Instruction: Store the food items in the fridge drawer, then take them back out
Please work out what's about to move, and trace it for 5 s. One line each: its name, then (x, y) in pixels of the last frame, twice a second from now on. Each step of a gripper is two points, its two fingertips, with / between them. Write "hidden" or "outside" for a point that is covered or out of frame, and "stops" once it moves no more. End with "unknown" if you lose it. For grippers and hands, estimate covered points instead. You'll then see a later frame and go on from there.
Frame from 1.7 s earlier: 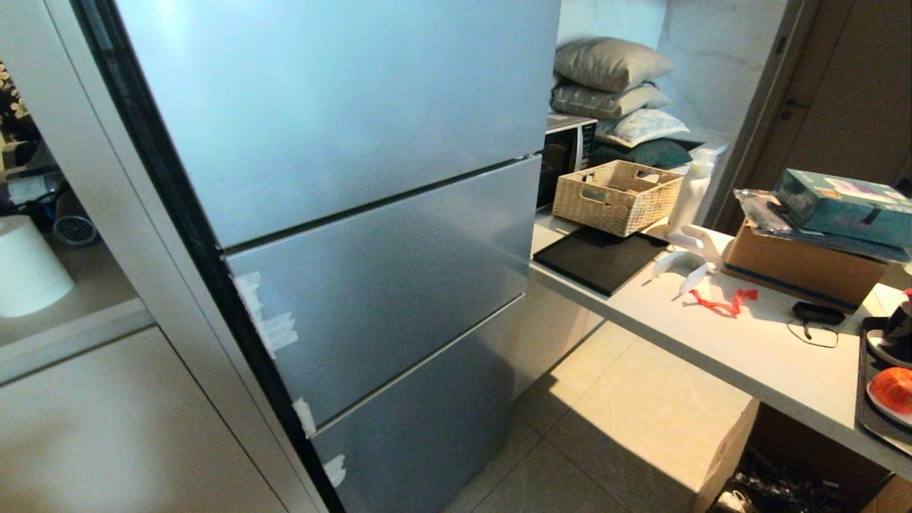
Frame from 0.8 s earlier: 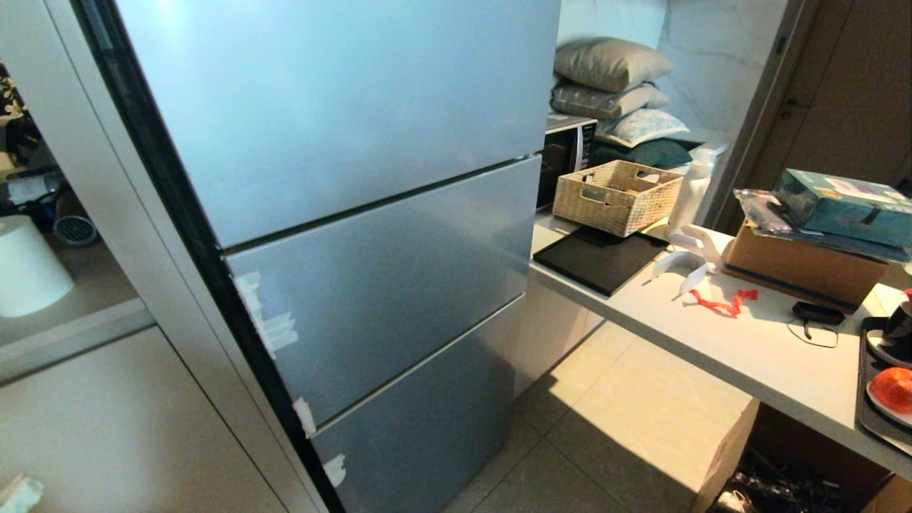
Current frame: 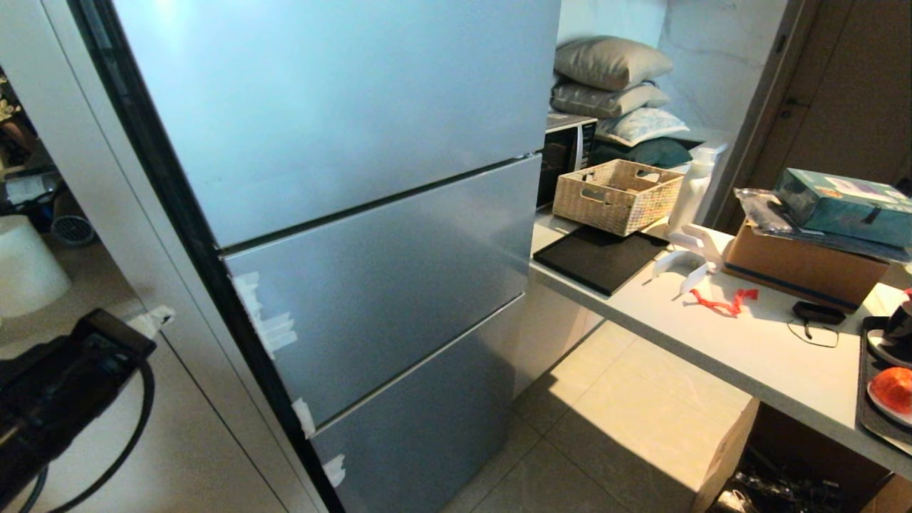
silver middle fridge door: (400, 281) (400, 281) (400, 281) (400, 281) (402, 282) (405, 288) (415, 304) (507, 322) (651, 339) (668, 320) (684, 301)
robot's left gripper: (153, 310)/(154, 308) (175, 291)/(176, 289) (211, 290)/(212, 288) (236, 292)/(237, 291) (256, 296)/(257, 294) (255, 297)/(256, 296) (276, 315)/(277, 313) (318, 371)/(319, 370) (267, 371)/(269, 370) (99, 351)/(101, 351) outside

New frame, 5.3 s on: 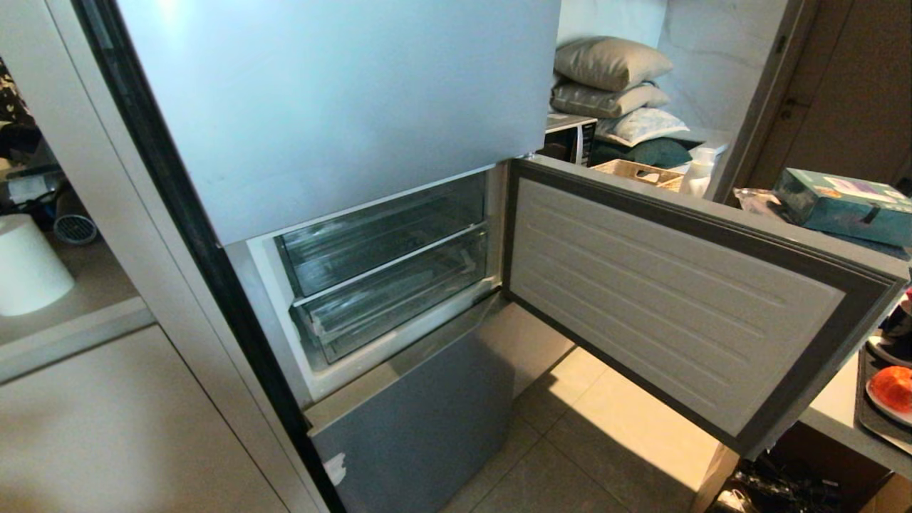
robot's right gripper: outside outside outside outside outside outside outside (908, 436)/(909, 436) (790, 354)/(791, 354) (765, 327)/(767, 327) (774, 327)/(775, 328)

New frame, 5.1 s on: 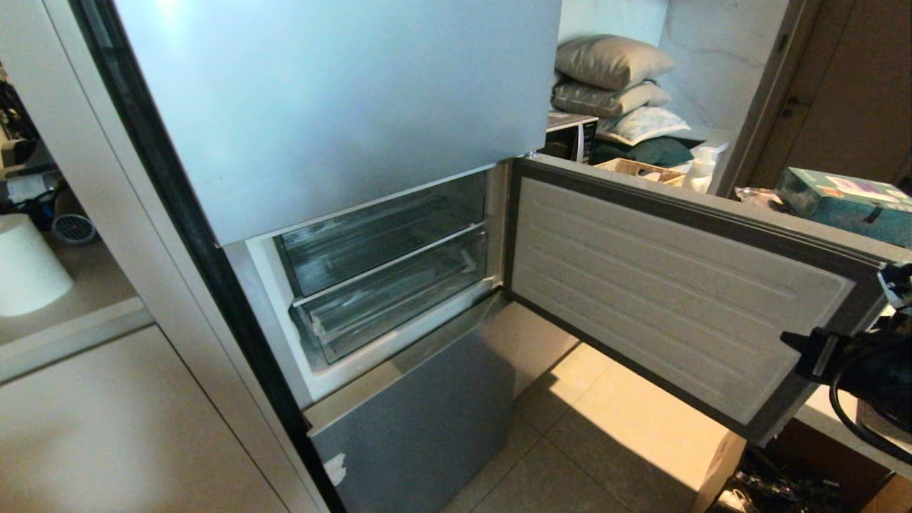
silver middle fridge door: (695, 282) (695, 280) (695, 279) (695, 278) (695, 278) (727, 289) (794, 313) (851, 329) (868, 351) (882, 369) (882, 369)
robot's right gripper: (780, 330)/(781, 330) (846, 373)/(848, 373) outside outside outside outside outside outside outside (831, 512)/(833, 512) (717, 429)/(718, 429)

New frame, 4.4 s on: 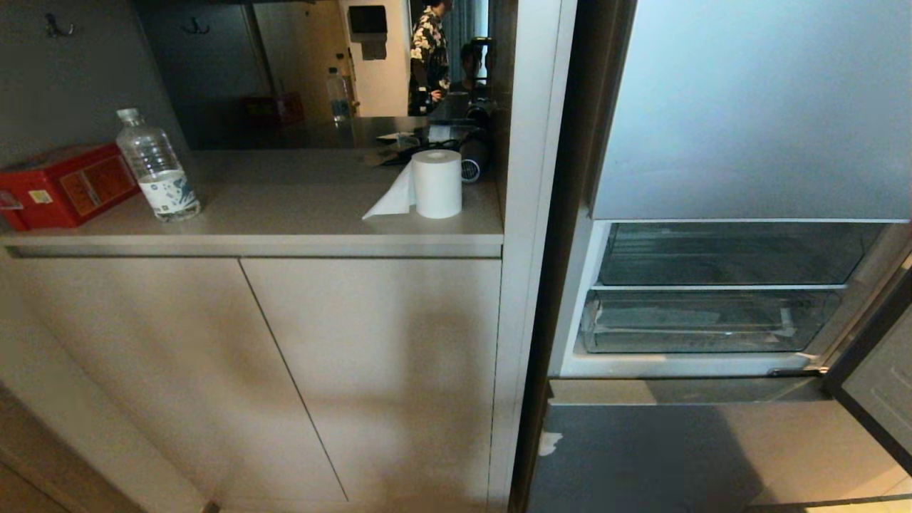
robot's right gripper: outside (737, 443)/(739, 442) (650, 381)/(652, 381) (604, 352)/(629, 350) (585, 335)/(628, 335) (572, 322)/(620, 323) (576, 326)/(627, 328) (585, 322)/(637, 325) (578, 319)/(629, 323) (575, 315)/(624, 319) (582, 319)/(596, 319)

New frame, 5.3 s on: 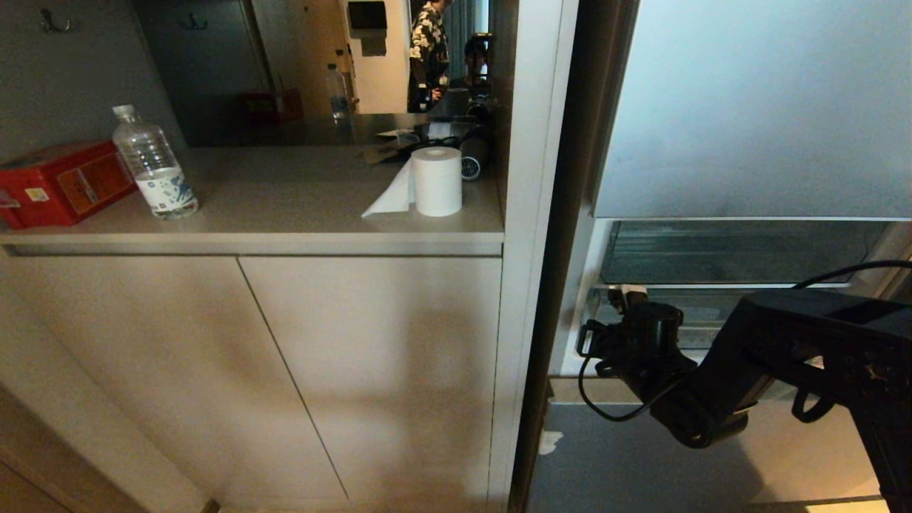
robot's right gripper: (585, 318)/(586, 318) (587, 321)/(591, 322) (583, 325)/(615, 328) (588, 317)/(630, 320) (580, 312)/(625, 314) (574, 311)/(617, 314) (582, 316)/(596, 316) (582, 319)/(583, 319) (595, 335)/(596, 335) (605, 334)/(617, 335) (589, 321)/(624, 323)

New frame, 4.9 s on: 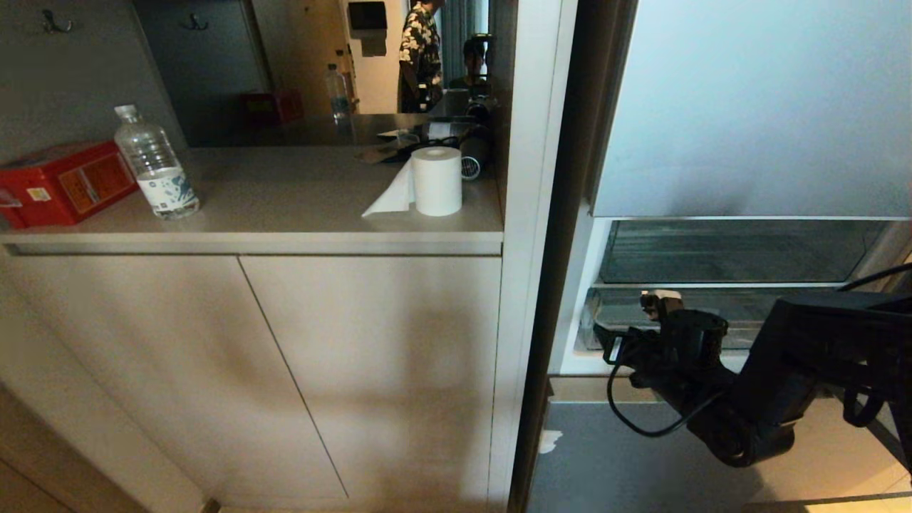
silver middle fridge door: (882, 369) (882, 369) (882, 369) (882, 369) (883, 364) (885, 356) (886, 349) (891, 336) stops
robot's right gripper: (591, 322)/(624, 324) (607, 337)/(632, 338) (761, 370)/(762, 369) outside outside outside outside outside outside (809, 430)/(842, 423) (673, 326)/(722, 322)

